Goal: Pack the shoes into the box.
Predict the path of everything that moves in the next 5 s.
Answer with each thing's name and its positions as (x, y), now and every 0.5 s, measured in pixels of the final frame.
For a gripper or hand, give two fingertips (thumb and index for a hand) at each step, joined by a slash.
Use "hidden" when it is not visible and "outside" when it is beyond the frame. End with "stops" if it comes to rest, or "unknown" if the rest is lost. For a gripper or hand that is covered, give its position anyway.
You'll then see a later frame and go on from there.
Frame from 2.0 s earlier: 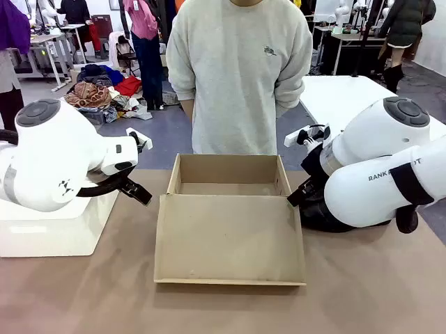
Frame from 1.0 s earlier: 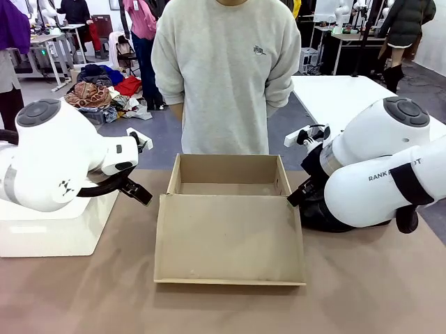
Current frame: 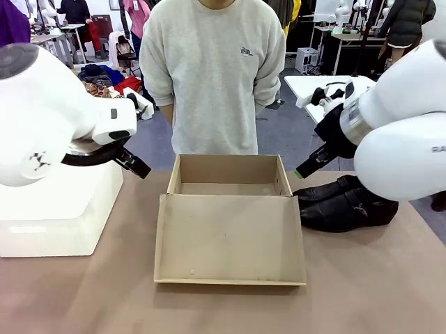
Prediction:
white tissue paper: (53, 184) (53, 184) (53, 184) (53, 184) (53, 184) (55, 180) (64, 159) (74, 138) (131, 142) (189, 145) (223, 150)
hand on the left: outside outside outside outside outside (153, 126)/(148, 134) (137, 97)/(130, 99) (120, 68)/(111, 64) (165, 70)/(157, 70) (210, 71)/(203, 76) (233, 74)/(228, 82)
hand on the right: outside outside outside outside outside (260, 153)/(262, 162) (245, 136)/(245, 149) (231, 119)/(227, 135) (252, 139)/(252, 155) (274, 160)/(278, 175) (283, 165)/(287, 179)
robot's left gripper: (145, 178)/(119, 160) (140, 173)/(115, 152) (126, 160)/(106, 135) (120, 154)/(108, 130) (116, 143)/(109, 122) (118, 140)/(113, 119) stops
robot's right gripper: (324, 157)/(299, 175) (326, 148)/(301, 168) (326, 134)/(308, 158) (327, 123)/(315, 147) (326, 119)/(317, 144) (325, 121)/(316, 145) (325, 120)/(317, 144) (333, 114)/(326, 139) (363, 100)/(362, 126) (381, 105)/(385, 129) (381, 108)/(386, 131)

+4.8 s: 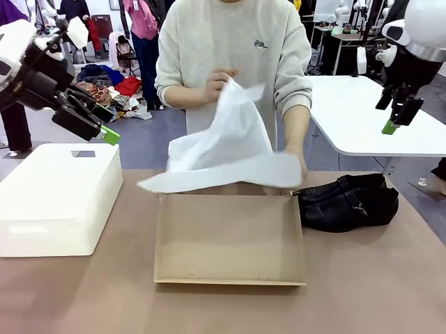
white tissue paper: (223, 148) (224, 154) (225, 161) (226, 168) (230, 192) (233, 216) stops
hand on the left: (238, 72)/(231, 79) (225, 79)/(223, 87) (212, 86)/(215, 95) (199, 93)/(208, 103) (215, 153)/(213, 171) (231, 214)/(217, 239) (223, 197)/(214, 220) (215, 180)/(211, 202) (209, 166)/(209, 184) (210, 160)/(209, 174) (212, 154)/(210, 164)
hand on the right: (287, 172)/(293, 186) (278, 154)/(279, 167) (269, 137)/(266, 148) (259, 120)/(253, 129) (239, 152)/(238, 161) (220, 185)/(224, 193) (225, 173)/(230, 186) (231, 161)/(237, 178) (237, 152)/(242, 171) (241, 153)/(243, 169) (245, 154)/(243, 167)
robot's right gripper: (381, 110)/(386, 132) (381, 106)/(386, 129) (381, 107)/(386, 130) (382, 119)/(390, 141) (375, 129)/(383, 148) (372, 133)/(379, 151) (372, 133)/(380, 151) (371, 141)/(378, 158) (369, 151)/(376, 168) (366, 157)/(372, 173) (364, 164)/(370, 180)

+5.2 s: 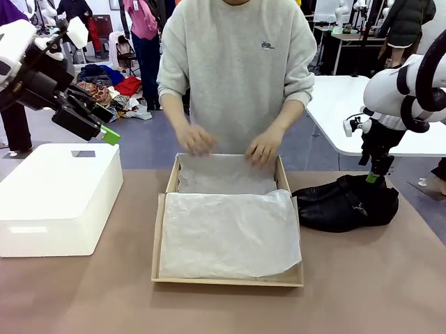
black leather shoe: (341, 191) (341, 191) (341, 191) (341, 191) (341, 189) (341, 175) (324, 168) (308, 161) (291, 154) stops
hand on the left: (215, 142)/(210, 152) (208, 149)/(202, 154) (194, 151)/(190, 157) (202, 152)/(199, 159) outside outside outside outside outside outside outside
hand on the right: (249, 148)/(247, 159) (288, 163)/(291, 170) (284, 162)/(286, 170) outside outside outside outside outside outside outside outside
robot's right gripper: (364, 165)/(370, 181) (361, 168)/(367, 183) (361, 174)/(367, 187) (363, 179)/(366, 185) (366, 182)/(366, 182) (367, 169)/(367, 169) (373, 142)/(373, 143) (347, 138)/(348, 139) (322, 143)/(322, 144) stops

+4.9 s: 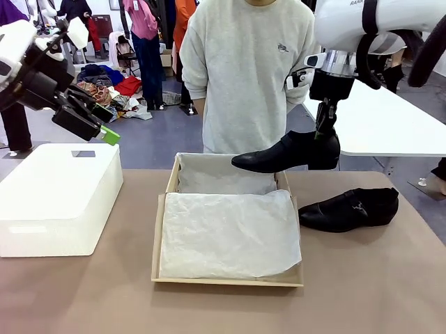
black leather shoe: (289, 153) (286, 153) (259, 150) (239, 156) (233, 165) (232, 174) (233, 181) (235, 187) (236, 193) stops
robot's right gripper: (319, 143)/(319, 144) (316, 143)/(316, 144) (291, 139)/(291, 139) (268, 148)/(268, 148) (262, 156)/(262, 156) (261, 166)/(261, 166) (260, 176)/(260, 177) (259, 177)/(259, 180) (260, 161)/(259, 171) (266, 146)/(265, 160) (280, 132)/(281, 147)

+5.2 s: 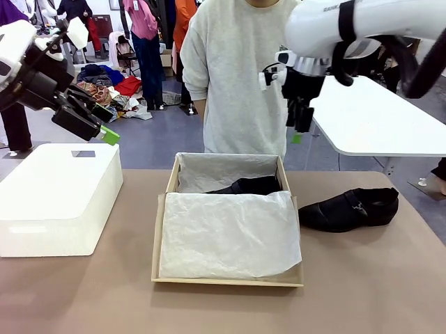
black leather shoe: (236, 193) (236, 193) (236, 193) (235, 189) (234, 172) (227, 166) (225, 177) (225, 180) stops
hand on the left: outside outside (199, 154)/(195, 162) (196, 147)/(191, 156) (209, 128)/(207, 140) (213, 147)/(216, 163) (218, 163)/(224, 177) (219, 161)/(222, 177) (194, 152)/(182, 167) (187, 144)/(176, 159) (188, 143)/(184, 159)
hand on the right: outside outside (277, 164)/(281, 171) (242, 168)/(246, 177) (242, 153)/(247, 159) (244, 144)/(248, 149) (239, 182)/(244, 190) (238, 187)/(244, 193) (262, 153)/(275, 166) (271, 138)/(281, 153) (268, 139)/(273, 155)
robot's right gripper: (294, 126)/(299, 142) (335, 129)/(343, 147) (355, 142)/(363, 160) (353, 144)/(361, 162) (353, 144)/(361, 162) (371, 156)/(381, 174) (377, 169)/(386, 187) (374, 173)/(384, 191) (373, 174)/(383, 191) (372, 176)/(381, 194) (370, 179)/(379, 198)

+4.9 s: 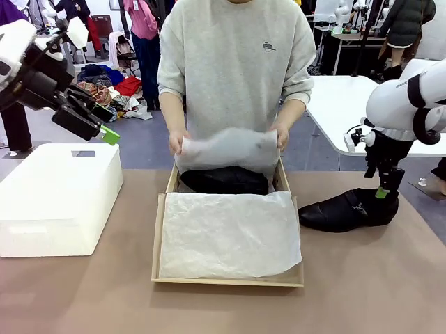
white tissue paper: (230, 205) (230, 221) stops
black leather shoe: (350, 210) (350, 210) (350, 210) (351, 211) (352, 212) (354, 202) (357, 178) (357, 159) (356, 155) (347, 152) (333, 144)
hand on the left: (187, 137)/(180, 152) (194, 167)/(199, 185) (220, 175)/(207, 191) (217, 164)/(208, 175) (214, 153)/(208, 160) (208, 148)/(203, 153) (199, 151)/(194, 157) outside outside outside outside
hand on the right: (273, 132)/(279, 148) (247, 165)/(249, 185) (234, 180)/(244, 193) (255, 174)/(262, 184) (276, 168)/(281, 175) (286, 163)/(290, 169) (282, 161)/(285, 168) outside outside outside outside
robot's right gripper: (370, 178)/(380, 197) (368, 183)/(377, 202) (367, 190)/(376, 208) (369, 198)/(374, 208) (374, 204)/(374, 205) (377, 203)/(378, 204) (385, 175)/(385, 175) (385, 157)/(385, 158) (384, 158)/(384, 158) (383, 156)/(382, 156) (368, 139)/(366, 139)

